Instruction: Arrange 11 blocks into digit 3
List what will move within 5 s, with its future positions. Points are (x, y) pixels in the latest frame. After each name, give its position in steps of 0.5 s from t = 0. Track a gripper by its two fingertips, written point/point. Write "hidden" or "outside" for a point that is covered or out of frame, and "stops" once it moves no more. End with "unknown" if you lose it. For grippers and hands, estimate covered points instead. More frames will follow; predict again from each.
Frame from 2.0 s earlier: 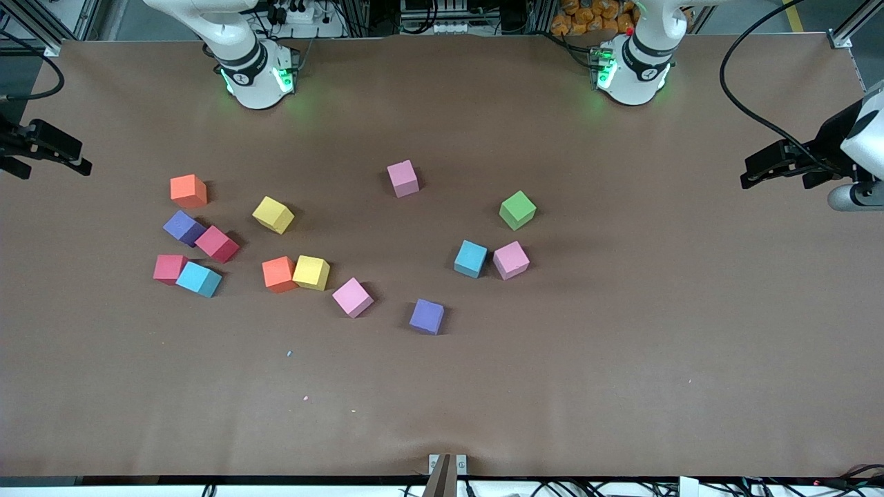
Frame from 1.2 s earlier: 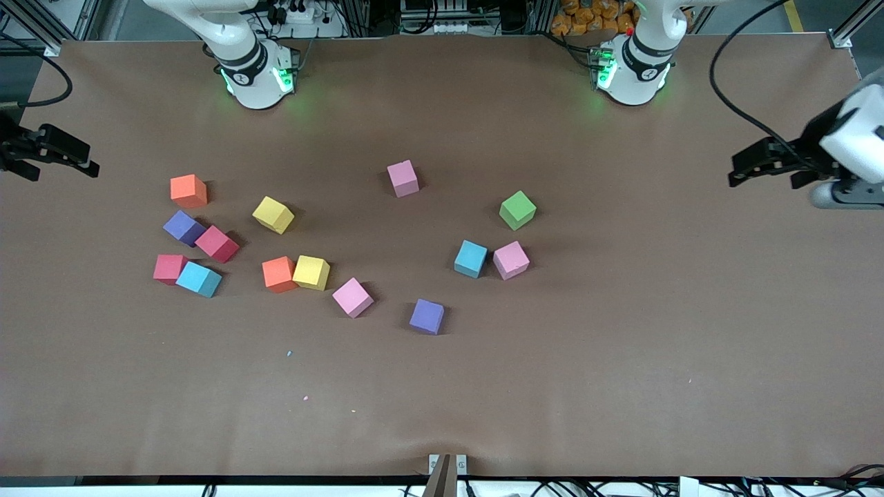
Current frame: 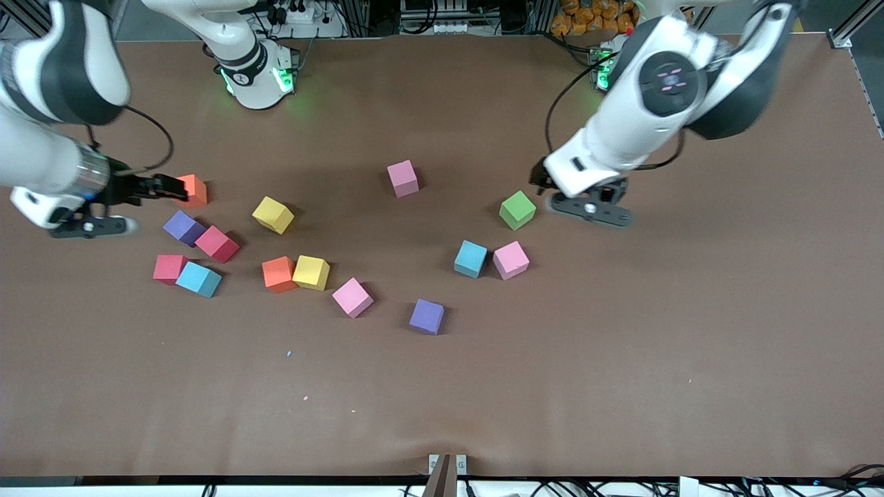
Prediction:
yellow block: (274, 214) (274, 214) (274, 214) (274, 214) (274, 214) (274, 214) (275, 215) (282, 212) (304, 201) (345, 180) (357, 177)
robot's left gripper: (538, 192)/(583, 203) (507, 182)/(543, 201) (505, 187)/(532, 213) (496, 184)/(519, 210) (499, 187)/(523, 212) (501, 186)/(525, 211) (504, 189)/(528, 215) (507, 195)/(530, 221) (507, 200)/(528, 227) stops
robot's right gripper: (143, 201)/(186, 197) (203, 205)/(241, 210) (226, 202)/(258, 217) (249, 208)/(278, 224) (253, 206)/(282, 222) (256, 205)/(284, 221) (266, 209)/(284, 219) (271, 212)/(292, 217) (292, 196)/(313, 194) (334, 178)/(355, 176) (347, 174)/(367, 174)

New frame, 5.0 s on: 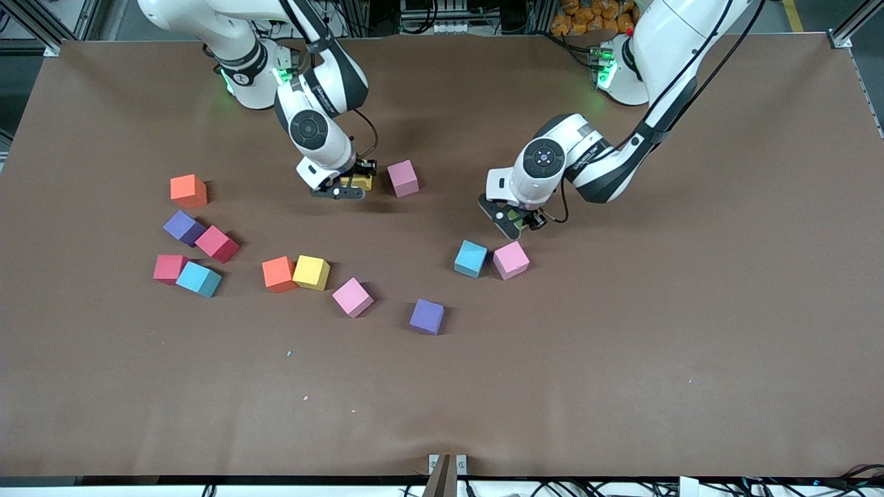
green block: (518, 217) (518, 217) (512, 214) (502, 206) (485, 194) (467, 182) (463, 180) (473, 187) stops
pink block: (403, 178) (403, 178) (403, 178) (403, 178) (403, 178) (403, 178) (403, 178) (403, 178) (401, 176) (397, 172) (359, 170)
robot's left gripper: (510, 206)/(524, 222) (510, 207)/(523, 222) (502, 206)/(518, 218) (487, 202)/(505, 210) (473, 197)/(492, 206) (452, 172)/(467, 186) (454, 168)/(464, 185) (465, 178)/(475, 194) stops
robot's right gripper: (347, 173)/(367, 174) (351, 173)/(371, 175) (356, 173)/(377, 174) (354, 173)/(379, 174) (355, 175)/(388, 176) (366, 179)/(401, 175) (381, 173)/(414, 165) (388, 177)/(420, 168) (393, 184)/(413, 179) (386, 173)/(406, 168) (345, 170)/(365, 160)

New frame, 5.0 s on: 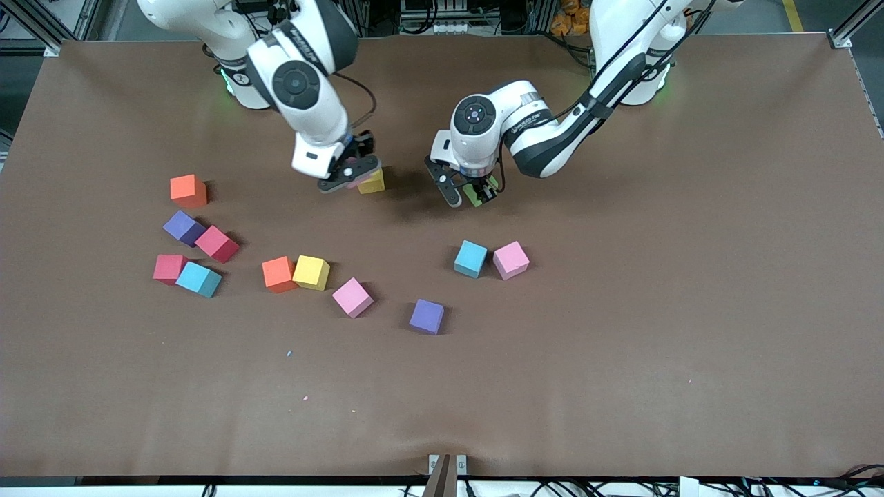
green block: (479, 191) (479, 190) (469, 186) (465, 185) (464, 186) (462, 187) (460, 192) (458, 196) (457, 199) (454, 196) (449, 191)
pink block: (356, 170) hidden (321, 175) (330, 177) (336, 179) (341, 179) stops
robot's left gripper: (470, 180)/(480, 197) (469, 180)/(479, 196) (461, 179)/(469, 196) (455, 173)/(461, 191) (456, 175)/(461, 193) (454, 177)/(460, 195) (452, 184)/(458, 202) (449, 186)/(455, 204) (447, 188)/(453, 206) (446, 188)/(452, 206) (439, 180)/(446, 197)
robot's right gripper: (340, 170)/(360, 161) (306, 176)/(322, 161) (311, 182)/(321, 164) (324, 183)/(331, 165) (334, 186)/(340, 168) (338, 186)/(343, 168) (342, 184)/(346, 166) (343, 184)/(347, 166) (345, 182)/(348, 165) (343, 184)/(349, 160) (326, 175)/(336, 144)

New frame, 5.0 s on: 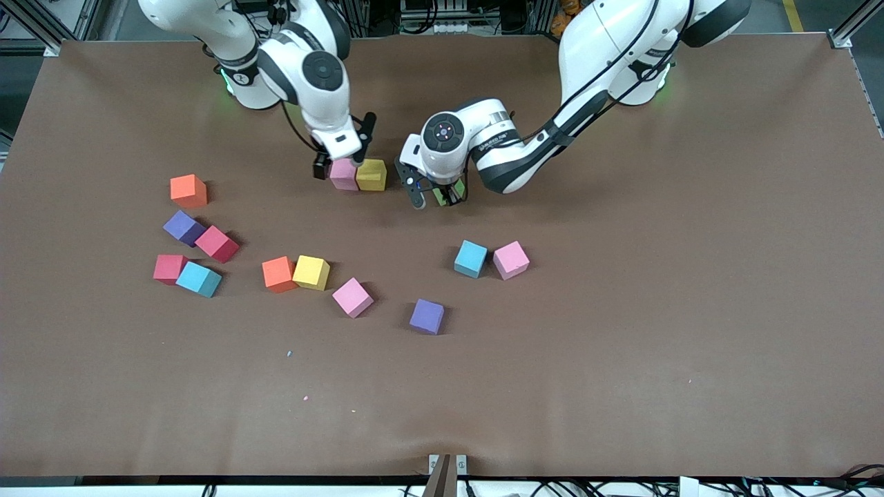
green block: (449, 191) (435, 173) (420, 174) (411, 176) (406, 175) (402, 174) stops
orange block: (279, 273) (279, 273) (279, 273) (279, 273) (279, 273) (279, 273) (279, 273) (279, 273) (279, 274) (272, 273) (287, 257)
robot's left gripper: (438, 179)/(446, 197) (424, 160)/(432, 177) (414, 163)/(417, 181) (407, 167)/(406, 186) (399, 170)/(399, 188) (398, 164)/(397, 181) (395, 166)/(394, 183) (390, 162)/(390, 180) (390, 162)/(390, 180) (390, 162)/(389, 181) (382, 152)/(382, 183)
robot's right gripper: (323, 175)/(333, 144) (274, 202)/(296, 172) (227, 250)/(259, 224) (230, 271)/(264, 251) (246, 272)/(281, 258) (255, 270)/(290, 261) (257, 273)/(292, 265) (259, 277)/(294, 269) (262, 282)/(293, 275) (263, 280)/(285, 275) (260, 265)/(282, 261)

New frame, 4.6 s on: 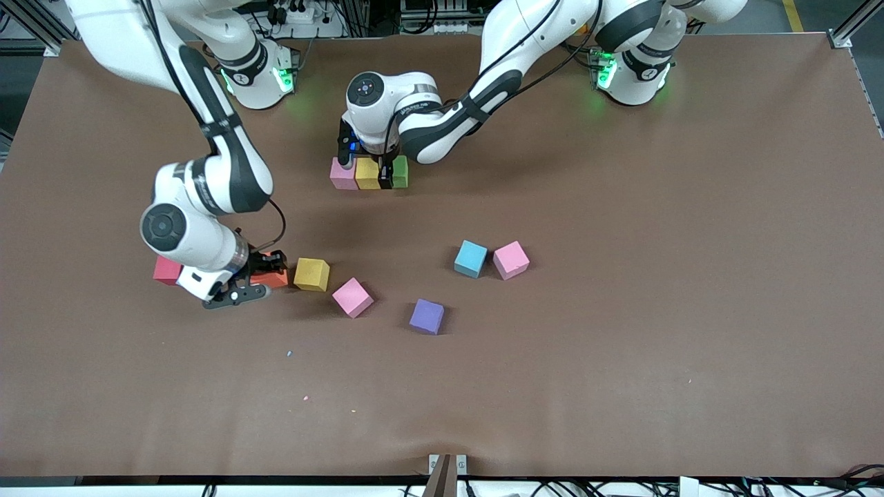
orange block: (269, 272) (294, 251) (319, 230) (333, 215) (339, 208) (343, 203) stops
robot's left gripper: (389, 159)/(389, 183) (383, 147)/(383, 179) (405, 162)/(411, 196) (453, 209)/(467, 243) (469, 227)/(492, 257) (458, 244)/(491, 263) (454, 245)/(485, 263) (459, 247)/(485, 263) (466, 253)/(483, 265) stops
robot's right gripper: (258, 277)/(281, 271) (266, 257)/(288, 254) (306, 233)/(327, 232) (325, 216)/(346, 216) (328, 209)/(348, 209) (336, 203)/(355, 203) stops

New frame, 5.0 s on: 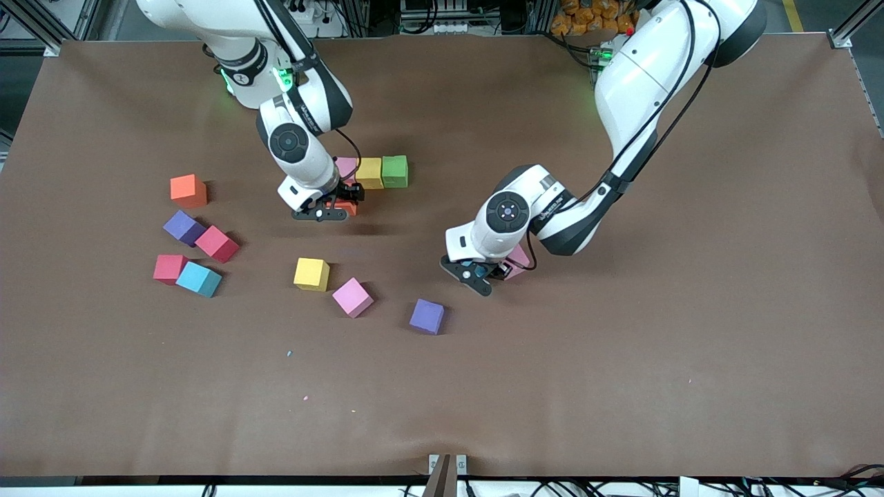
yellow block: (312, 273) (312, 273) (312, 273) (312, 273) (312, 274) (312, 275) (311, 275) (318, 261) (330, 244) (336, 236) (338, 233)
robot's left gripper: (468, 259)/(485, 271) (457, 259)/(475, 269) (425, 238)/(446, 243) (404, 228)/(426, 230) (444, 257)/(466, 258) (461, 268)/(483, 268) stops
robot's right gripper: (328, 201)/(355, 202) (309, 205)/(344, 207) (280, 239)/(318, 242) (277, 275)/(315, 276) (293, 274)/(328, 276) (298, 276)/(322, 278) (299, 277)/(321, 279) (307, 263)/(329, 263) (319, 244)/(340, 243) (325, 237)/(346, 237) (328, 231)/(349, 231)

